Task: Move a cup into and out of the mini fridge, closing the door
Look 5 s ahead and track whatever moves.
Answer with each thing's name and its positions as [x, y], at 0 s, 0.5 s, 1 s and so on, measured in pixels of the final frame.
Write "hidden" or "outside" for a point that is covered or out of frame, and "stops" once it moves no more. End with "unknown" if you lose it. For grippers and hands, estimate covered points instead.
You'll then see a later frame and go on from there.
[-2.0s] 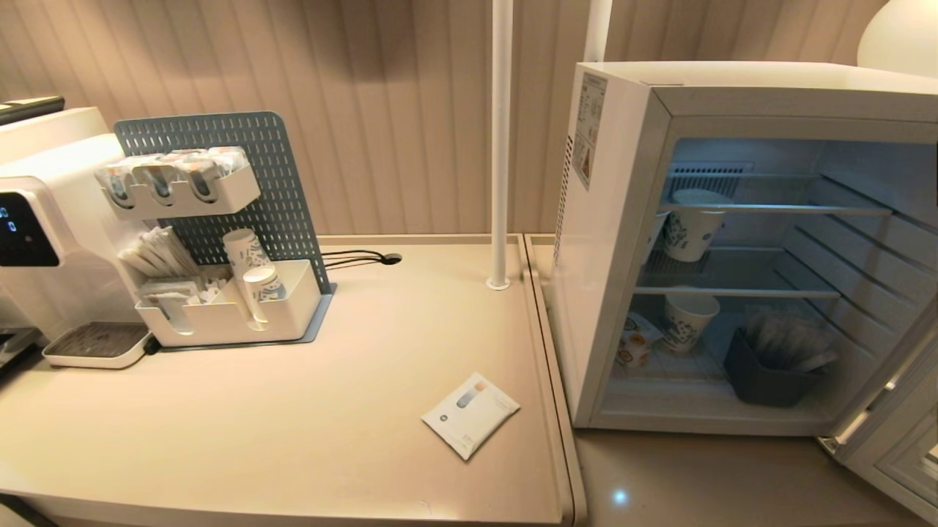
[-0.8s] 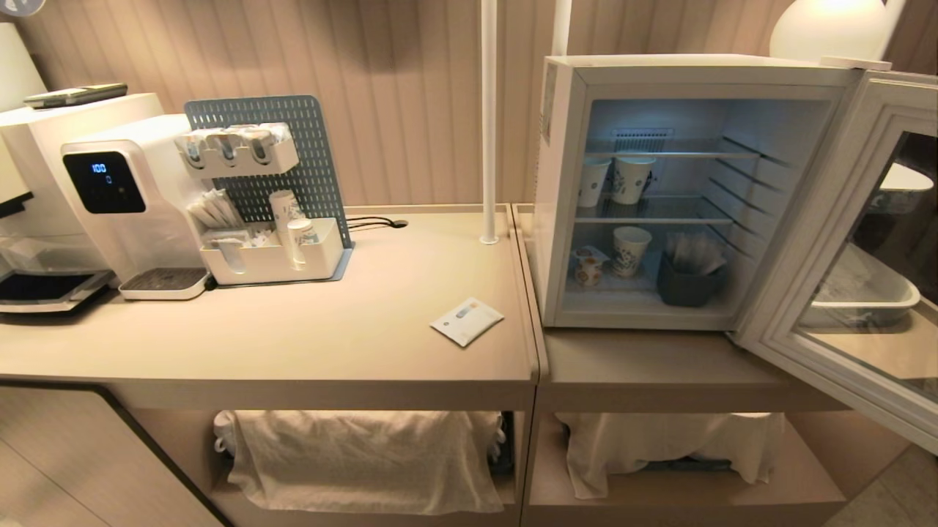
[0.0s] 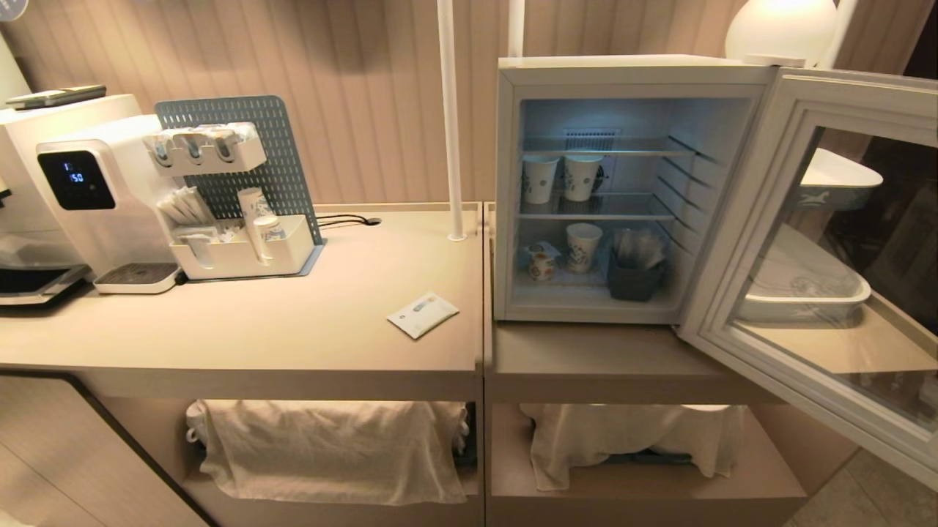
mini fridge glass door: [837, 250] [808, 254] [771, 257] [737, 262] [725, 263] [727, 263] [726, 265] [707, 277] [649, 295] [414, 256] [420, 234]
robot's right gripper: outside outside outside outside outside outside [888, 351] [807, 374] [636, 299] [512, 258] [501, 292]

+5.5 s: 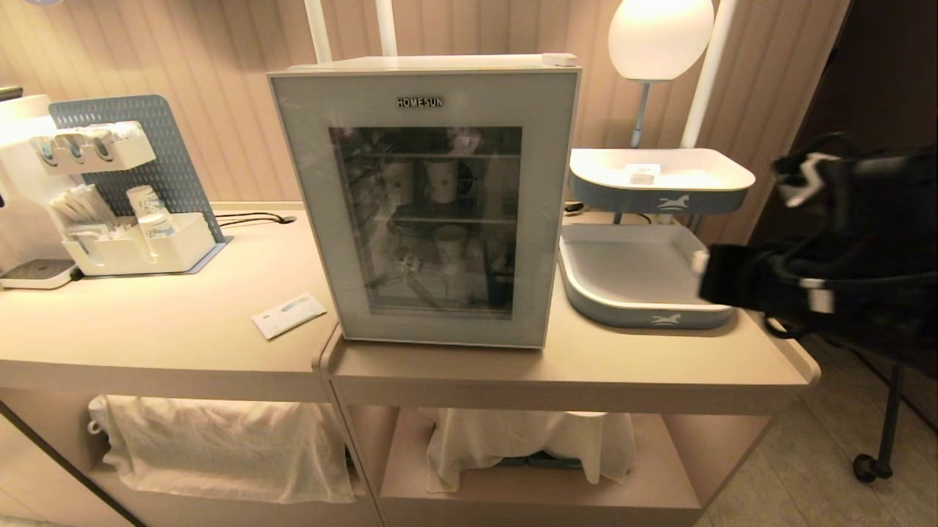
mini fridge glass door: [427, 214] [427, 215] [427, 215] [427, 215] [443, 215] [504, 214] [559, 212] [583, 213] [547, 230] [555, 239] [554, 240]
robot's right gripper: [718, 260] outside stops

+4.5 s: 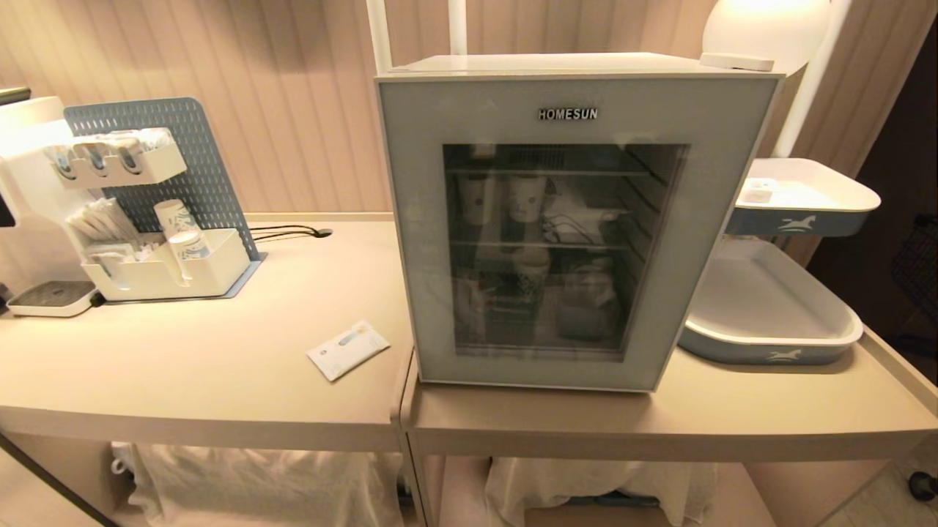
robot's left gripper: outside outside outside [238, 252] [328, 276] [368, 279] [402, 293] [410, 293] [407, 297] [403, 295] [413, 290]

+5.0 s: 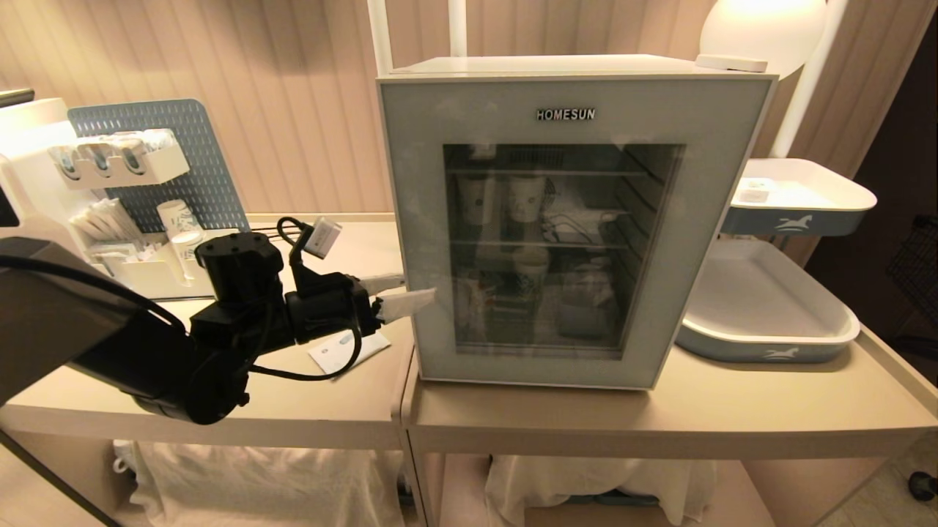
mini fridge glass door: [554, 239] [554, 242] [554, 244] [553, 255] [553, 256] [555, 269] [622, 294] [692, 309] [752, 316] [777, 319] [800, 319]
robot's left gripper: [413, 290] [414, 294] [409, 308] [377, 342] [364, 323] [427, 348] [482, 392] [498, 428] [465, 404] [593, 512] outside

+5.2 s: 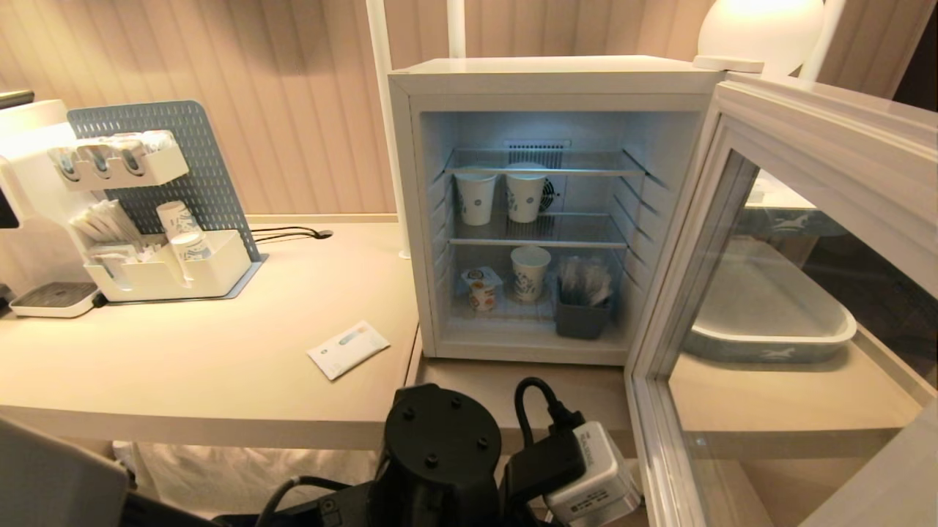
mini fridge glass door: [813, 319] [813, 320] [813, 320] [813, 321] [813, 321] [806, 316] [792, 307] [779, 299] [739, 275] [749, 260] [794, 256]
robot's left gripper: outside [440, 325] outside outside outside outside outside stops

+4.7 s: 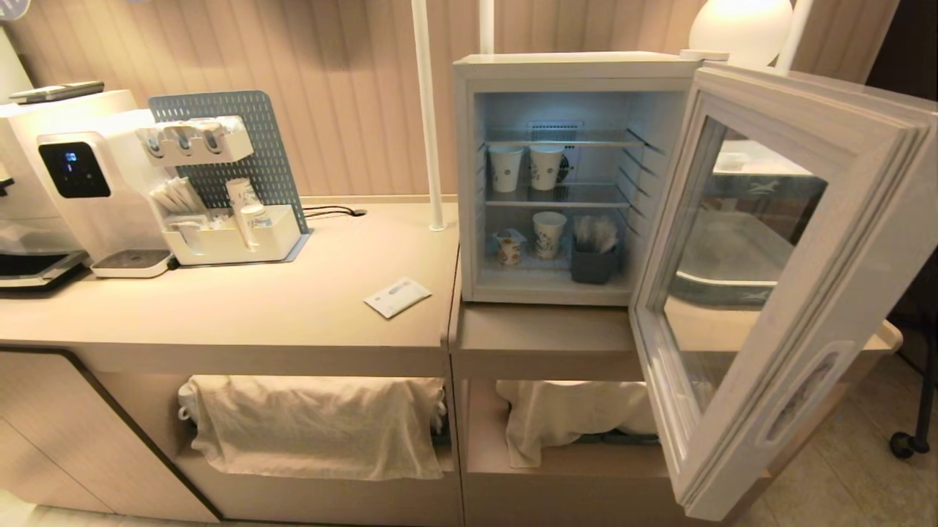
mini fridge glass door: [771, 258] [815, 255] [850, 254] [873, 258] [889, 290] [901, 349] [907, 376] stops
robot's right gripper: outside outside outside outside outside outside outside [914, 417] [735, 383] [703, 339] [696, 339]

